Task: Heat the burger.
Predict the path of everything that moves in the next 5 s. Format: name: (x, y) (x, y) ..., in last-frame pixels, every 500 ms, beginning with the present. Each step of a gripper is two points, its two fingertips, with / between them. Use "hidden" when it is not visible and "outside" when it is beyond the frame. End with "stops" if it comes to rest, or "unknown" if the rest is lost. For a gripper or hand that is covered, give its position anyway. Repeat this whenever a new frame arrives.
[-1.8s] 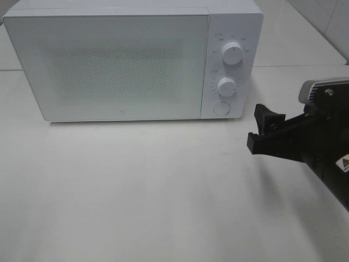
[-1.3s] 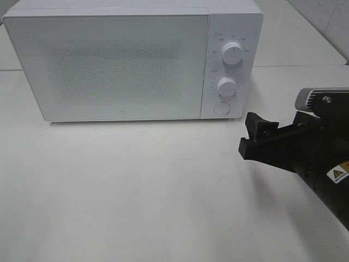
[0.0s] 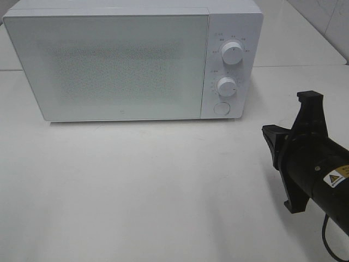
white microwave door: (113, 68) (113, 68) (113, 68) (113, 68) (113, 68) (113, 68) (113, 68) (112, 71) (103, 90) (76, 109) (64, 118)
right gripper: (263, 131)/(263, 127) (258, 148)/(258, 144) (243, 142)/(243, 139) (236, 129)/(236, 125) (228, 113)/(228, 110) (221, 109)/(221, 106) (220, 109)/(220, 105) stops

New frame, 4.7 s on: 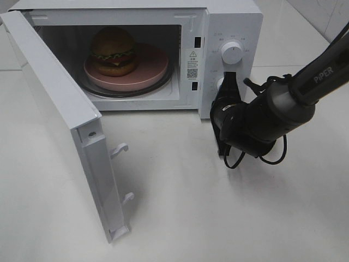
right gripper: (219, 108)/(219, 104) (219, 111)/(218, 108) (219, 115)/(217, 112) (203, 137)/(202, 133) (216, 156)/(212, 150) (238, 151)/(232, 146) (256, 142)/(250, 140) (252, 144)/(246, 128) (234, 139)/(231, 113) (201, 125)/(199, 98) (175, 113)/(173, 88)

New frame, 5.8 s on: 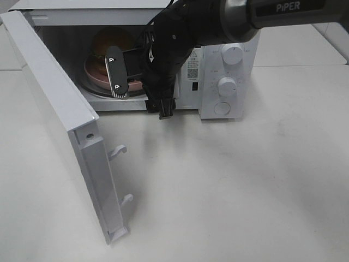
pink plate: (127, 67) (127, 67) (127, 67) (127, 67) (132, 70) (134, 72) (135, 78) (135, 83) (134, 87) (151, 95) (174, 106)
burger: (113, 52) (113, 52) (113, 52) (115, 53) (119, 55) (121, 57) (120, 63) (118, 69) (116, 75) (131, 81) (153, 89)
right gripper: (146, 100)/(145, 78) (137, 97)/(137, 77) (131, 93)/(131, 78) (130, 90)/(130, 84) (134, 91)/(134, 87) (140, 94)/(139, 90) (146, 101)/(145, 96) (153, 105)/(150, 100) (159, 110)/(156, 104) (181, 117)/(178, 111) (206, 135)/(202, 128)

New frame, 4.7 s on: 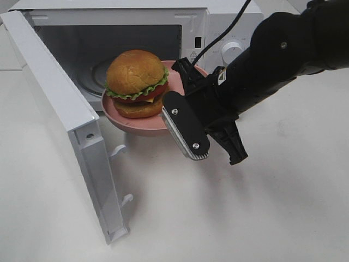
pink plate: (158, 98) (185, 111) (211, 124) (254, 124) (303, 119) (342, 110) hidden hidden (348, 183) stops
burger: (137, 84) (164, 93) (192, 102) (234, 98) (290, 91) (340, 84) hidden hidden hidden hidden hidden
right gripper: (190, 120)/(187, 114) (216, 146)/(212, 138) (242, 172)/(237, 162) (281, 179)/(276, 166) (332, 169)/(327, 158) outside outside outside (337, 186)/(338, 179) (329, 191)/(333, 184) (317, 194)/(332, 180)

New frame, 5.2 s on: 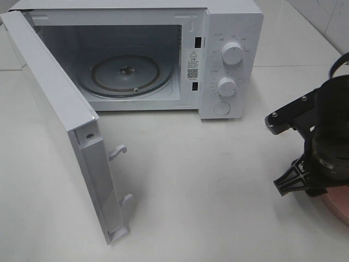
right gripper: (312, 194)/(334, 176) (305, 177)/(326, 165) outside outside outside outside outside outside outside outside outside

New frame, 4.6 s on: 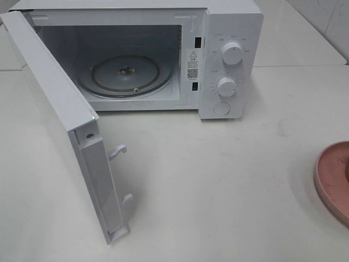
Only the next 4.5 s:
white microwave door: (63, 118) (63, 118) (63, 118) (63, 118) (63, 118) (73, 113) (98, 93) (112, 73) (113, 71) (113, 68)
left gripper: outside outside outside outside outside (27, 81)/(30, 86) (72, 72)/(75, 77) (116, 55)/(119, 59) (152, 47)/(155, 51) (170, 46)/(174, 49)

